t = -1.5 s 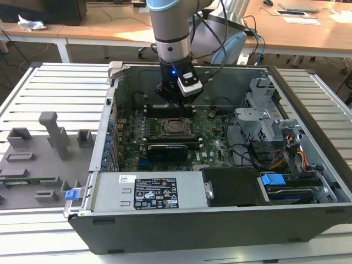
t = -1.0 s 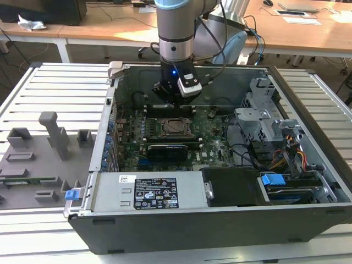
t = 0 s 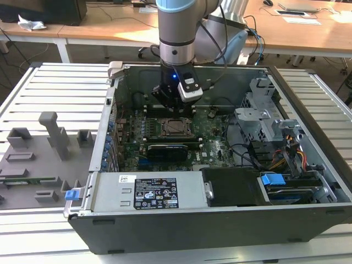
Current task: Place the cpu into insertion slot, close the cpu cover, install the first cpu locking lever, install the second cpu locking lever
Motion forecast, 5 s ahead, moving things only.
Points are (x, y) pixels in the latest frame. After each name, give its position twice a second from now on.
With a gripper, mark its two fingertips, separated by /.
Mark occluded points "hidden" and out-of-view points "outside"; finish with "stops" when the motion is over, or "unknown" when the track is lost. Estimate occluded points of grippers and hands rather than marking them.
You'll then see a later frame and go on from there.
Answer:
gripper: (177, 119)/(177, 119) (178, 122)/(178, 122) (178, 125)/(178, 125) (178, 125)/(178, 125) (179, 122)/(178, 122) (179, 122)/(178, 122) (179, 122)/(178, 122) (179, 122)/(178, 122) (179, 122)/(178, 122) (179, 124)/(179, 124) (180, 128)/(179, 128)

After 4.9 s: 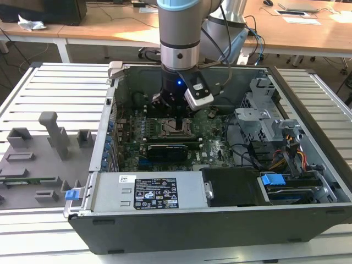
gripper: (179, 127)/(179, 127) (178, 130)/(178, 130) (173, 131)/(172, 131) (172, 132)/(171, 132) (170, 133)/(170, 133) (169, 135)/(169, 135) (166, 135)/(166, 135) (164, 136)/(163, 136) (162, 137)/(162, 137) (161, 137)/(160, 137) (159, 137)/(159, 137)

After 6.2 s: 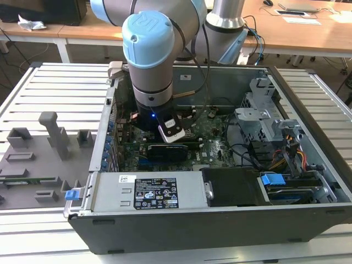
gripper: (159, 137)/(159, 137) (159, 136)/(159, 136) (159, 136)/(159, 136) (159, 133)/(159, 133) (159, 134)/(159, 134) (159, 134)/(159, 134) (159, 131)/(159, 131) (160, 131)/(160, 131) (166, 132)/(166, 132) (173, 133)/(172, 133) (175, 132)/(175, 132)

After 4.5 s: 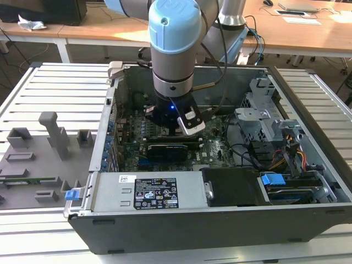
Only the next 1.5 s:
gripper: (173, 133)/(172, 133) (175, 132)/(175, 132) (176, 128)/(176, 128) (177, 125)/(177, 125)

